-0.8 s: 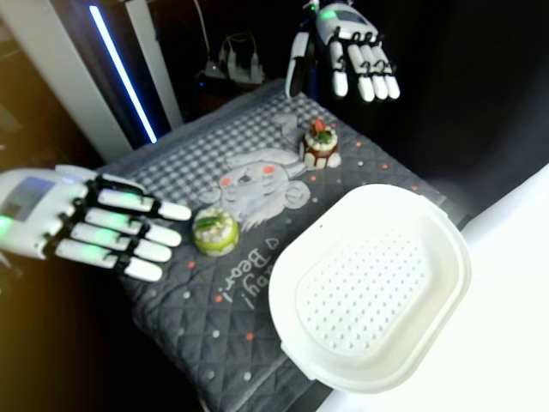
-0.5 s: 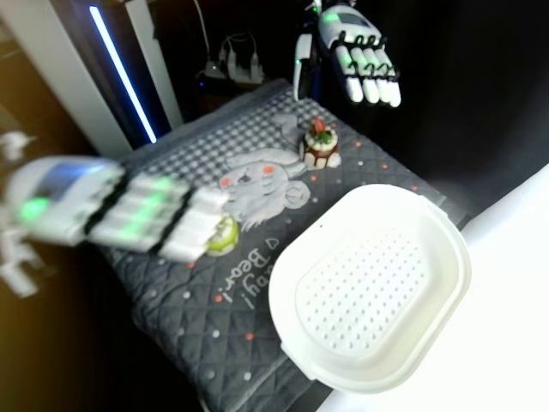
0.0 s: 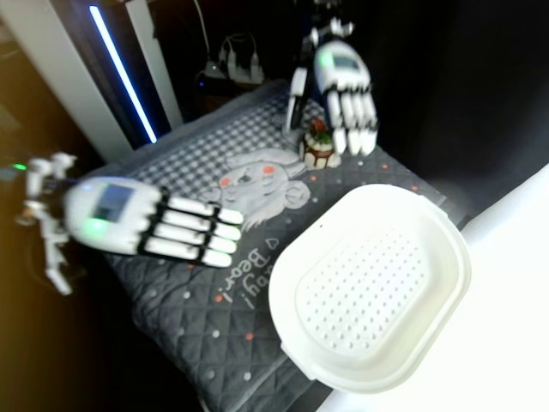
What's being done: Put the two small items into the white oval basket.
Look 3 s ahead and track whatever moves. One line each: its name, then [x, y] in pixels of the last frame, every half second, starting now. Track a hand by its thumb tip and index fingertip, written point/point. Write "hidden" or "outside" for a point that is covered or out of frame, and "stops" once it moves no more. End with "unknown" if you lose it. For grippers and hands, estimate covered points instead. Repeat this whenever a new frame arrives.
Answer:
chocolate strawberry toy cake: [320, 146] [320, 146] [349, 176] [378, 206] [402, 231] [406, 237] [411, 243]
white oval basket: [370, 288] [370, 288] [375, 281] [380, 275] [384, 271] stops
left robot hand: [192, 209]/[242, 218] [200, 219]/[228, 226] [244, 229]/[285, 237] [289, 238]/[342, 249] [307, 235]/[371, 245] [222, 181]/[292, 180] [137, 127]/[213, 114]
right robot hand: [287, 131]/[340, 152] [301, 144]/[330, 154] [319, 168]/[369, 190] [337, 192]/[409, 227] [348, 197]/[439, 236] [329, 124]/[434, 137] [310, 51]/[428, 38]

